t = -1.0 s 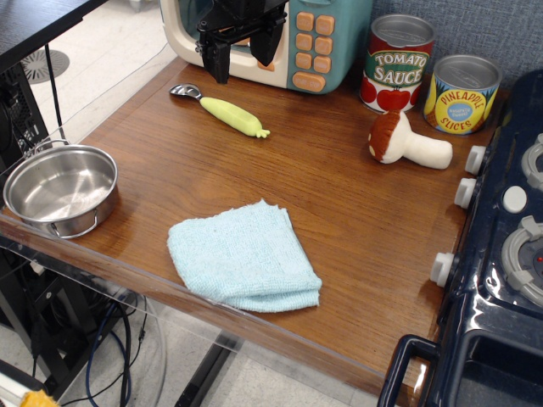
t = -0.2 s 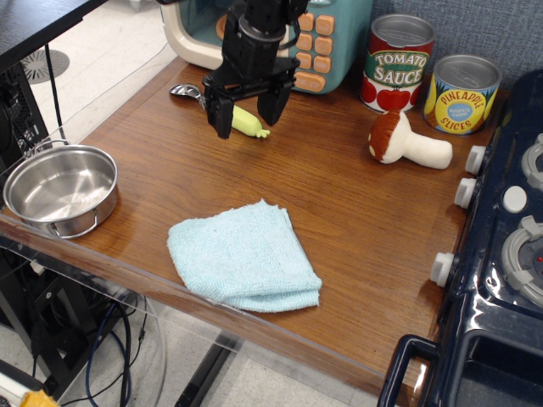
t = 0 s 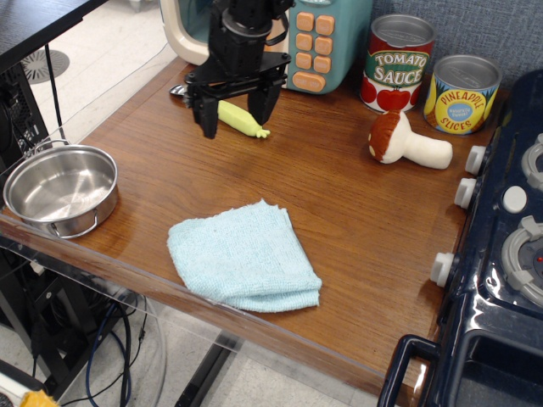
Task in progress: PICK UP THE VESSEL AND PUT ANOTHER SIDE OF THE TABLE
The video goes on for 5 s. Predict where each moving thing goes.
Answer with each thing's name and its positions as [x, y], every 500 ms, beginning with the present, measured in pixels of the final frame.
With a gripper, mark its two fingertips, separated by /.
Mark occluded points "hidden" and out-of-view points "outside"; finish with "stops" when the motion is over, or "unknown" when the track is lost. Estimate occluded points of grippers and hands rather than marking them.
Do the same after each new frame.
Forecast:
stainless steel pot: [61, 190] [61, 190] [61, 190] [61, 190] [62, 190] [66, 190] [93, 192] [159, 167] [294, 156] [333, 180] [338, 187]
black robot gripper: [210, 137]/[261, 125] [148, 163]/[211, 154] [90, 189]/[158, 185] [88, 200]/[148, 197] [102, 199]/[135, 200] [115, 190]/[129, 191] [137, 181]/[150, 182] [203, 154]/[214, 155] [339, 150]/[351, 151] [377, 180]/[392, 182] [384, 198]/[398, 201]

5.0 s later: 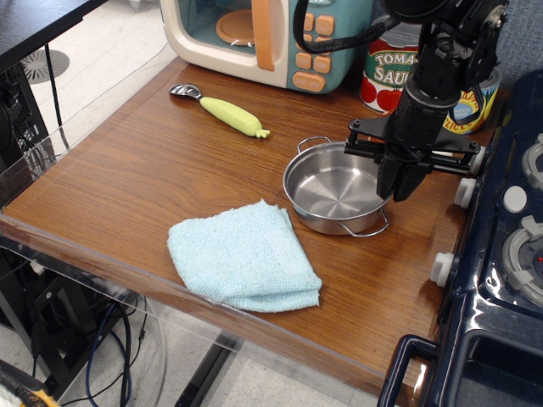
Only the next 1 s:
black robot gripper: [384, 198]/[398, 201] [364, 196]/[416, 206] [354, 167]/[423, 174]

